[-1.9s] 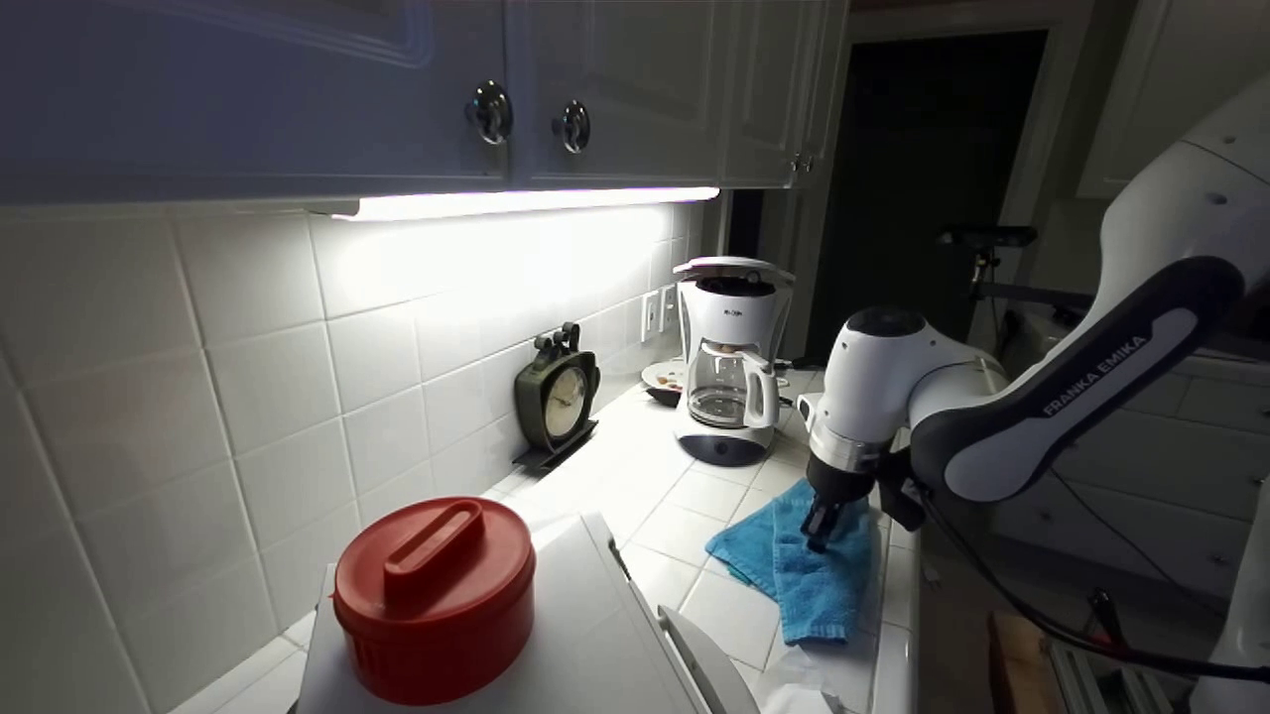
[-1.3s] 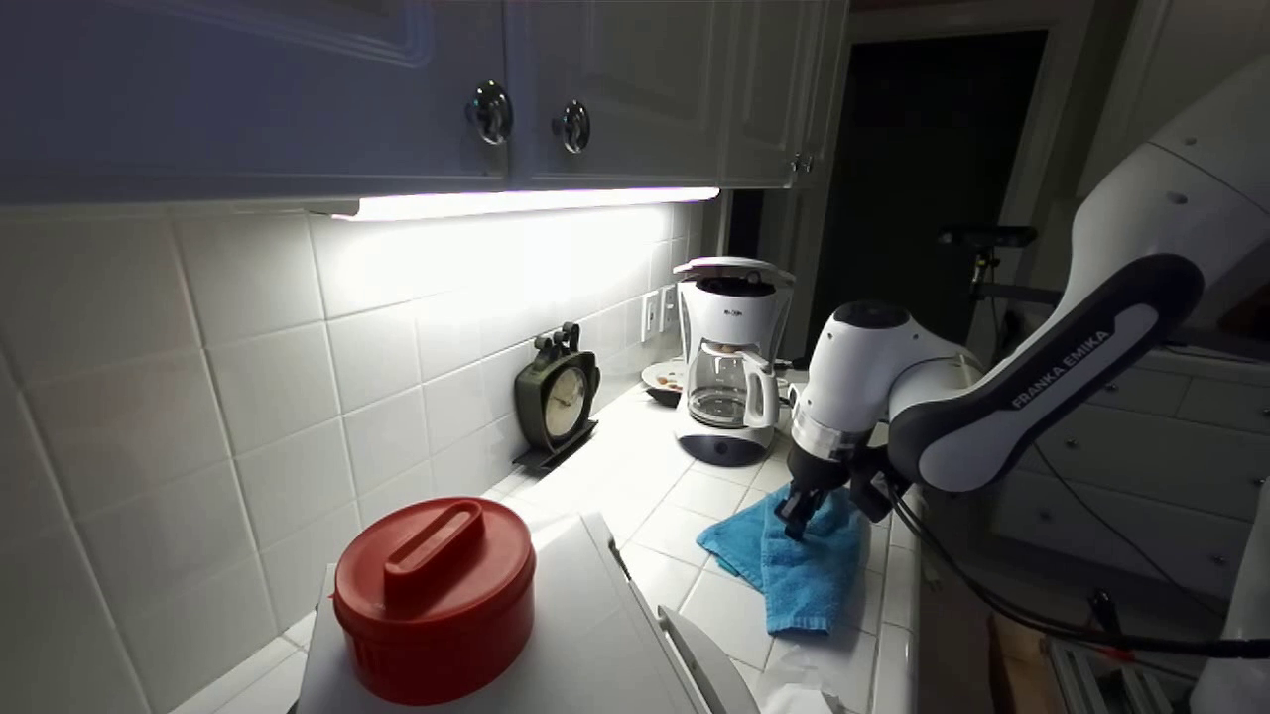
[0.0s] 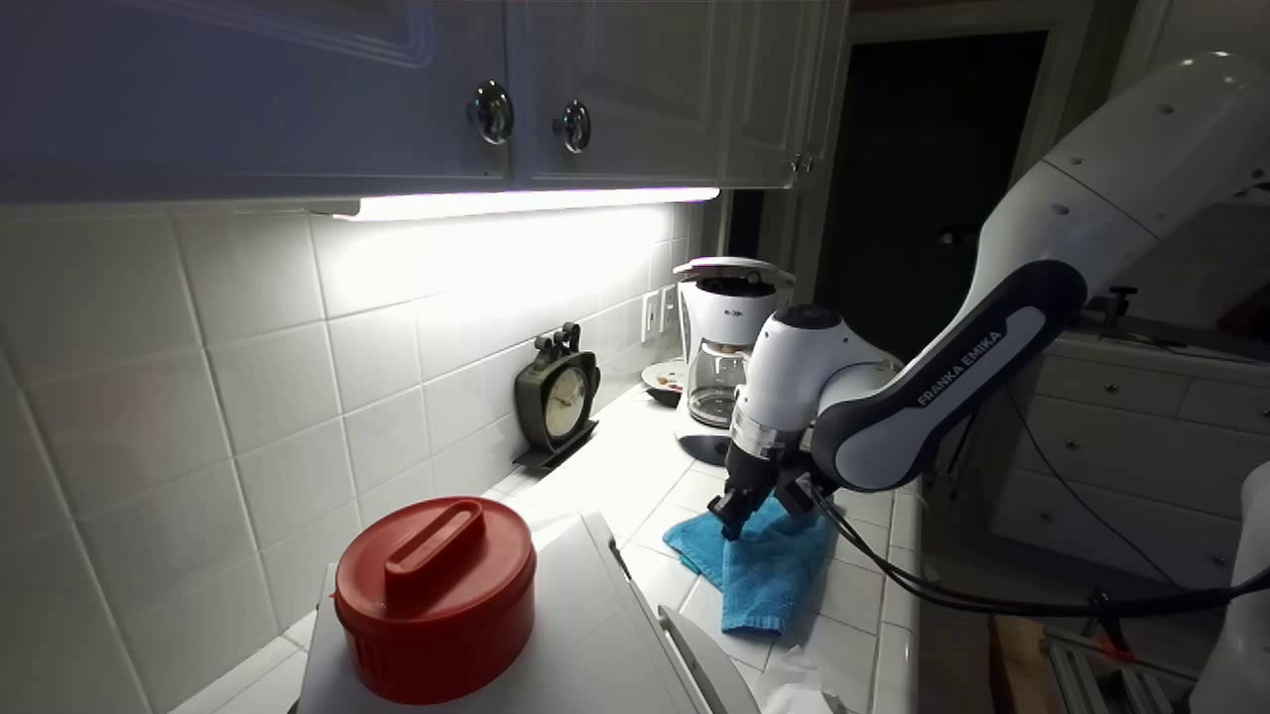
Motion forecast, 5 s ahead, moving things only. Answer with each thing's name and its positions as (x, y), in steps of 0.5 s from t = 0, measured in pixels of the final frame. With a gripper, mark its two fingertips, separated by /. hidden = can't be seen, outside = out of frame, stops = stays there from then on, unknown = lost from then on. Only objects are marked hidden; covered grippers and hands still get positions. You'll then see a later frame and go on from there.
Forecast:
gripper: (731, 534)/(729, 535) (745, 487)/(725, 504) (775, 486)/(765, 498) (811, 475)/(789, 506) (817, 469)/(796, 496) (812, 461)/(784, 494) (804, 483)/(775, 508) (788, 503)/(766, 521) (767, 502)/(762, 507) (772, 498)/(755, 513) (763, 507)/(759, 510)

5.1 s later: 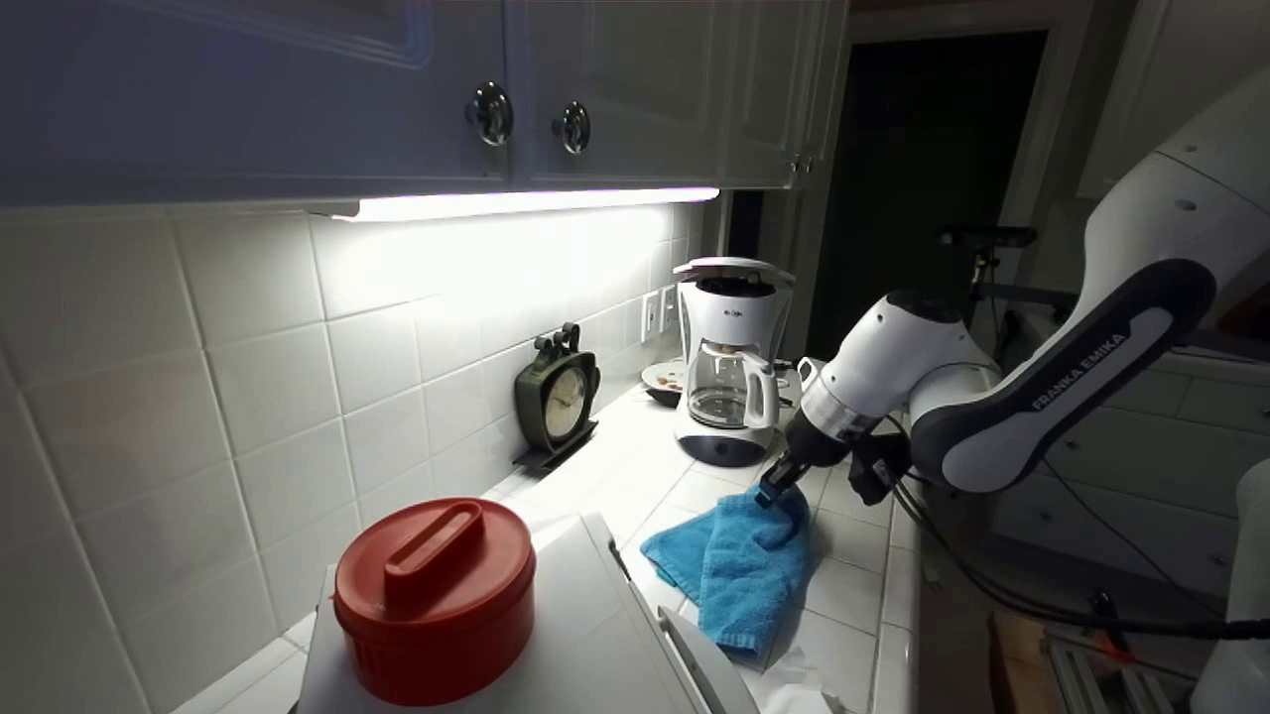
blue towel: (732, 563) (735, 571) (737, 578) (751, 586) (764, 593) (768, 595) (768, 595) (768, 595) (766, 596) (763, 598) (755, 601)
gripper: (763, 500)/(760, 502) (747, 498)/(745, 499) (751, 518)/(750, 520) (795, 526)/(795, 529) (824, 540)/(826, 548) (836, 518)/(841, 547) (837, 505)/(832, 538) (839, 534)/(818, 557) (823, 540)/(794, 559) (805, 550)/(783, 562) (791, 557)/(786, 559)

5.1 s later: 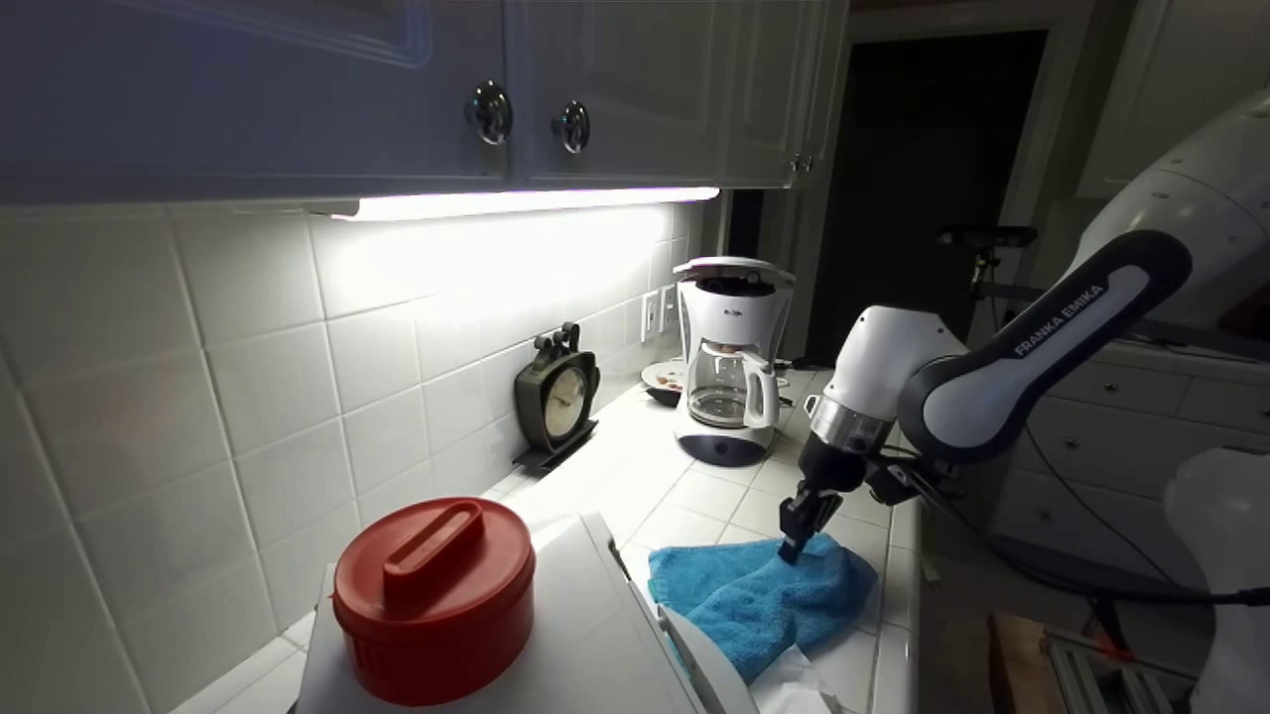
blue towel: (754, 601) (754, 601) (753, 602) (758, 606) (774, 615) (790, 624) (798, 629) (798, 629) (798, 629) (799, 625) (804, 605)
gripper: (788, 556)/(786, 557) (779, 541)/(778, 542) (759, 528)/(758, 529) (810, 583)/(810, 584) (876, 615)/(878, 616) (899, 635)/(903, 638) (848, 575)/(860, 599) (821, 551)/(821, 585) (816, 581)/(812, 595) stops

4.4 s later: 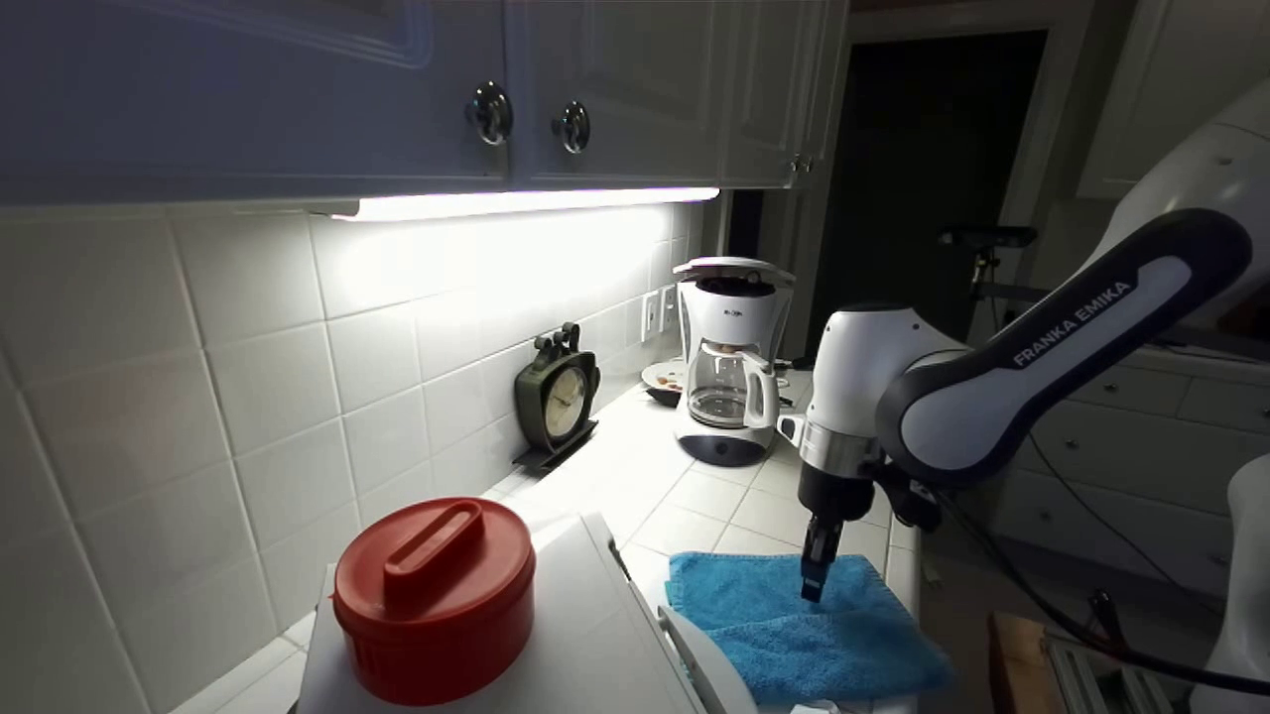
blue towel: (798, 629) (803, 609) (808, 588) (815, 573) (820, 565) (820, 565) (820, 565) (820, 565) (820, 565) (816, 568) (811, 573)
gripper: (811, 594)/(811, 595) (814, 595)/(813, 596) (824, 567)/(823, 569) (842, 541)/(841, 542) (842, 524)/(838, 526) (882, 505)/(862, 520) (892, 493)/(872, 517) (862, 498)/(842, 513) (846, 541)/(833, 554) (838, 564)/(830, 577) (832, 570)/(827, 582)

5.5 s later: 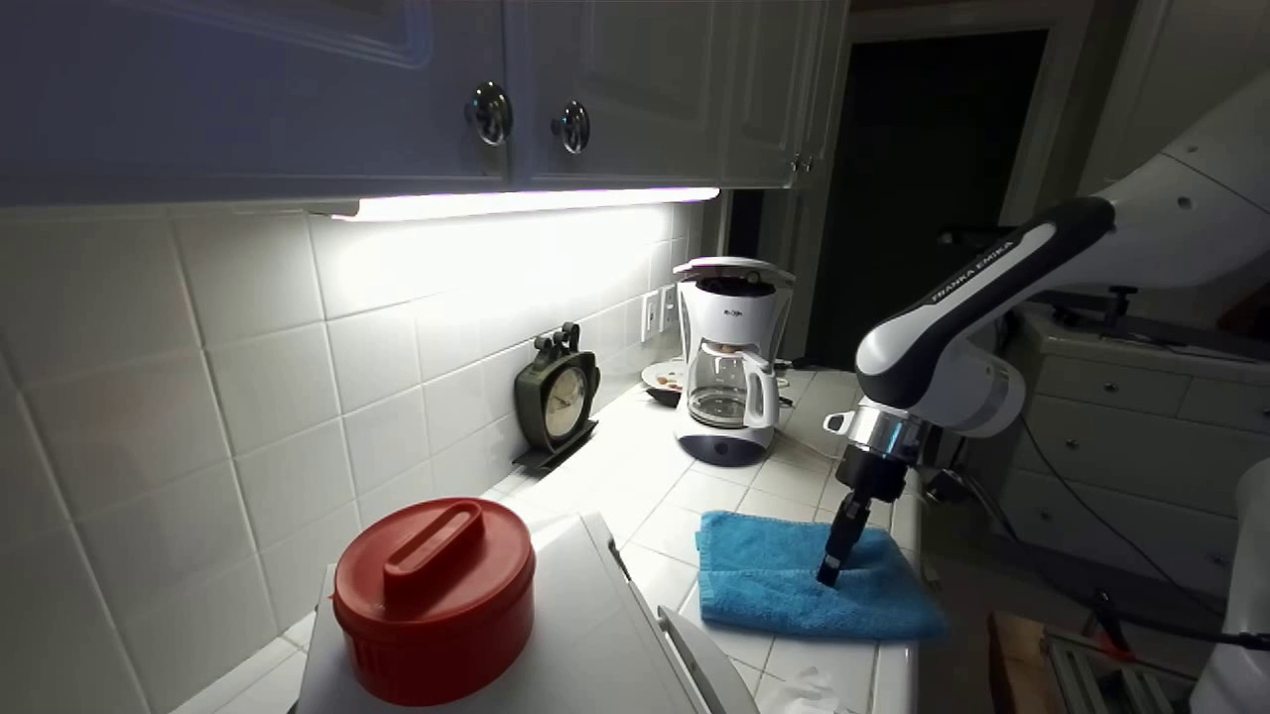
blue towel: (808, 577) (806, 574) (804, 572) (802, 570) (802, 569) (802, 570) (802, 571) (798, 580) (804, 591) (809, 616) (810, 621)
gripper: (830, 577)/(827, 582) (828, 574)/(827, 575) (827, 568)/(825, 570) (826, 565)/(824, 568) (821, 562)/(821, 562) (814, 551)/(814, 552) (820, 557)/(820, 558) (853, 601)/(854, 602) (869, 641)/(870, 642) (866, 636)/(882, 651) (853, 536)/(874, 578)

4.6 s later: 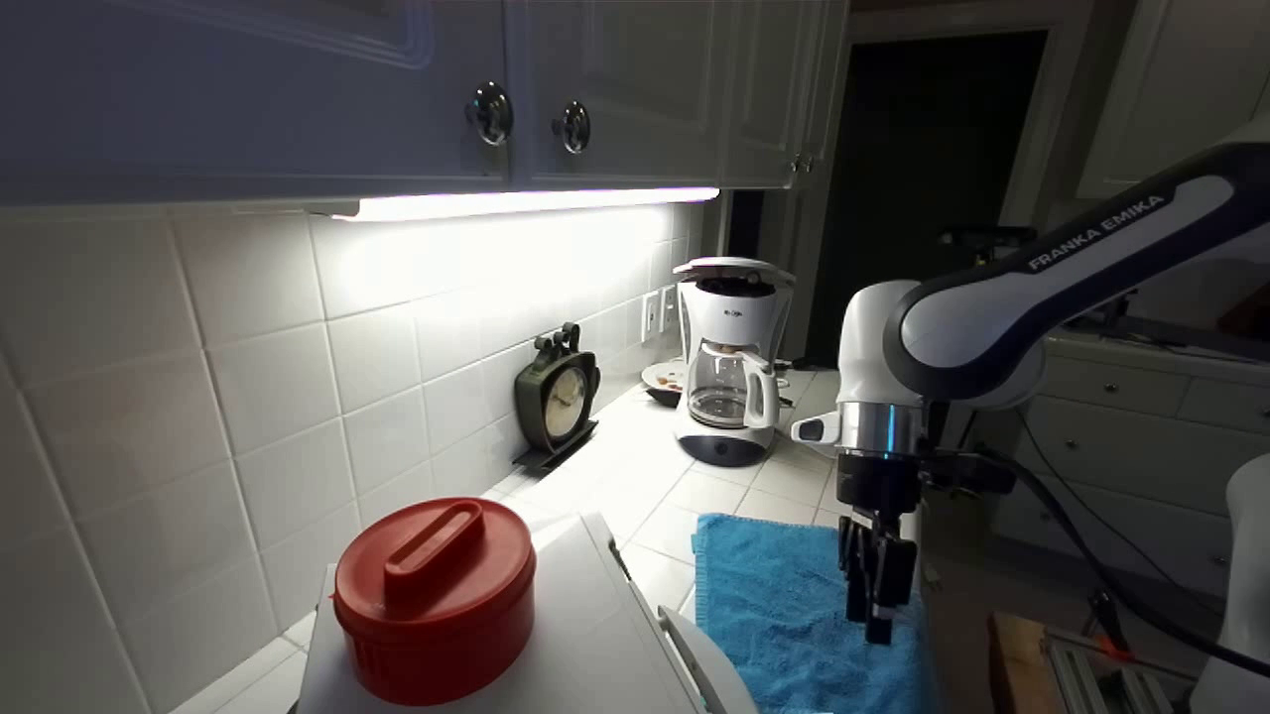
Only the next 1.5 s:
gripper: (860, 621)/(878, 640) (854, 518)/(872, 561) (879, 466)/(888, 512) (890, 445)/(897, 490)

